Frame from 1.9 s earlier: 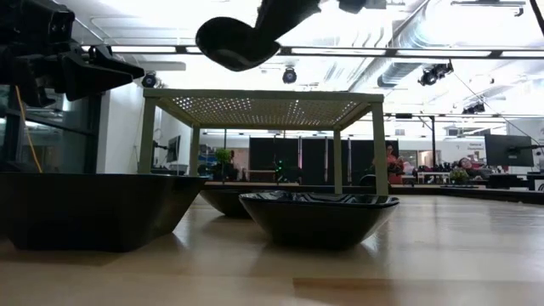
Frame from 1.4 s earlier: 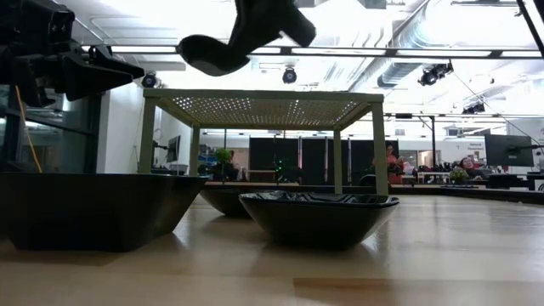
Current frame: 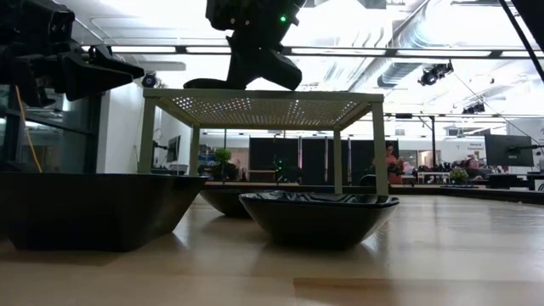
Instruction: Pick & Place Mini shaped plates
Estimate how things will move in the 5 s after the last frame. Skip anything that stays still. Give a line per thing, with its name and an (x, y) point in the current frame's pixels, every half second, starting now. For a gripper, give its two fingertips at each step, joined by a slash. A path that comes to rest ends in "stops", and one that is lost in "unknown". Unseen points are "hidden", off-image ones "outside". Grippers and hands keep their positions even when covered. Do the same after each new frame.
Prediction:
robot's right gripper: (229, 92)/(229, 91) (228, 93)/(228, 92) (227, 94)/(227, 93) (228, 94)/(227, 92) (233, 86)/(229, 77) (242, 73)/(237, 62) (258, 68)/(254, 61) (334, 113)/(318, 109) (341, 167)/(321, 154) (325, 186)/(308, 170) (313, 195)/(296, 179)

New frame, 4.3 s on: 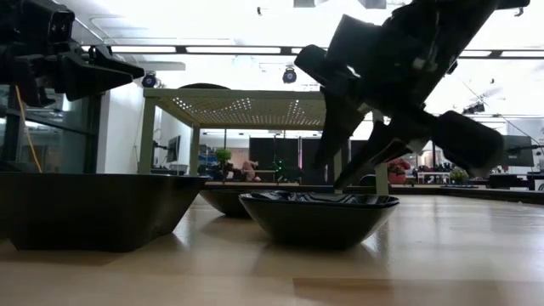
small round black plate: (246, 203) (246, 203) (246, 203) (246, 203) (246, 203) (244, 200) (242, 187) (230, 135) (190, 57) (186, 47) (191, 54)
robot's right gripper: (331, 186)/(314, 170) (318, 196)/(301, 180) (309, 203)/(291, 186) (303, 211)/(284, 195) (298, 206)/(290, 199) (294, 202)/(293, 202) (296, 181)/(295, 181) (276, 136)/(276, 136) (240, 68)/(240, 68) (222, 43)/(222, 43) (223, 59)/(223, 59)

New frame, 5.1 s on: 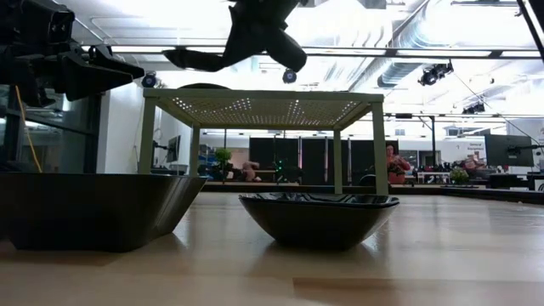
small round black plate: (195, 59) (202, 74) (206, 82) (209, 86) (208, 89) stops
robot's right gripper: (225, 63)/(225, 63) (232, 77)/(232, 77) (235, 82)/(235, 81) (236, 84)/(235, 83) (239, 86)/(235, 80) (241, 87)/(234, 77) (242, 80)/(236, 69) (257, 74)/(250, 66) (305, 73)/(297, 78) (350, 82)/(343, 95) (362, 105)/(356, 119)

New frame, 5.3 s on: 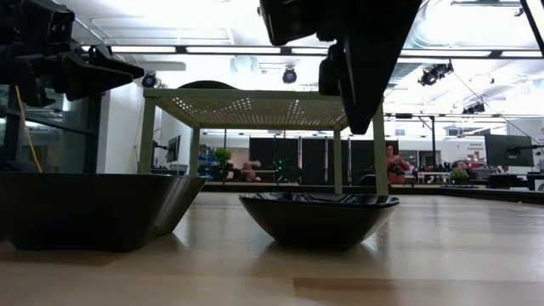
glossy black square dish: (319, 219) (319, 219) (319, 219) (319, 219) (319, 219) (319, 219) (319, 219) (319, 219) (321, 217) (320, 171) (316, 96)
robot's right gripper: (364, 118)/(357, 133) (369, 147)/(363, 171) (334, 172)/(342, 185) (323, 182)/(331, 193) (320, 184)/(328, 194) (316, 183)/(324, 194) (311, 202)/(319, 212) (316, 206)/(319, 211) (319, 205)/(319, 206) (321, 184)/(321, 184) (319, 152)/(319, 152)

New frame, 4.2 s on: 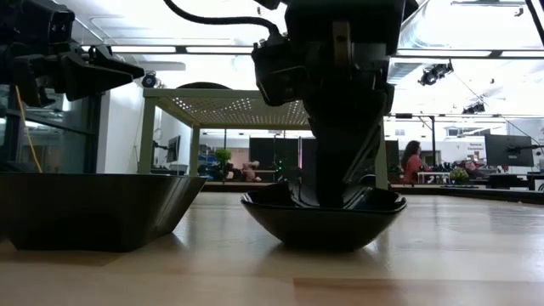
glossy black square dish: (323, 216) (318, 141) (314, 67) (306, 6) (286, 2) (245, 18) (229, 28) (219, 36) (209, 44) (206, 37) (204, 37)
robot's right gripper: (320, 201)/(320, 202) (324, 177)/(324, 178) (314, 120)/(314, 120) (281, 7)/(281, 7) (261, 1)/(261, 1) (255, 17)/(255, 17) (251, 49)/(251, 49) (237, 31)/(237, 31) (231, 58)/(231, 58) (229, 46)/(229, 46) (224, 44)/(225, 45)

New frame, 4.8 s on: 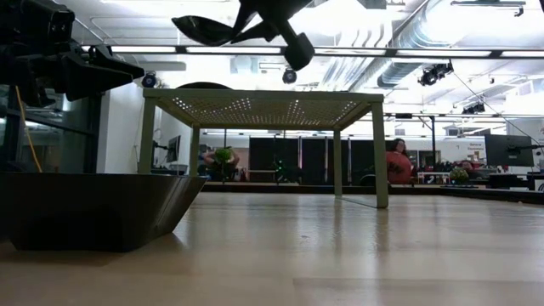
glossy black square dish: (205, 31) (203, 47) (201, 64) (199, 81) (197, 83) (196, 86) (194, 88) (194, 88) (194, 88) hidden hidden
robot's right gripper: (231, 39)/(231, 40) (224, 54)/(224, 54) (223, 69)/(223, 70) (226, 75)/(228, 78) (224, 72)/(230, 79) (221, 68)/(232, 79) (221, 59)/(233, 68) (207, 54)/(219, 60) (218, 43)/(224, 56) (186, 71)/(191, 89) (169, 119)/(176, 134)

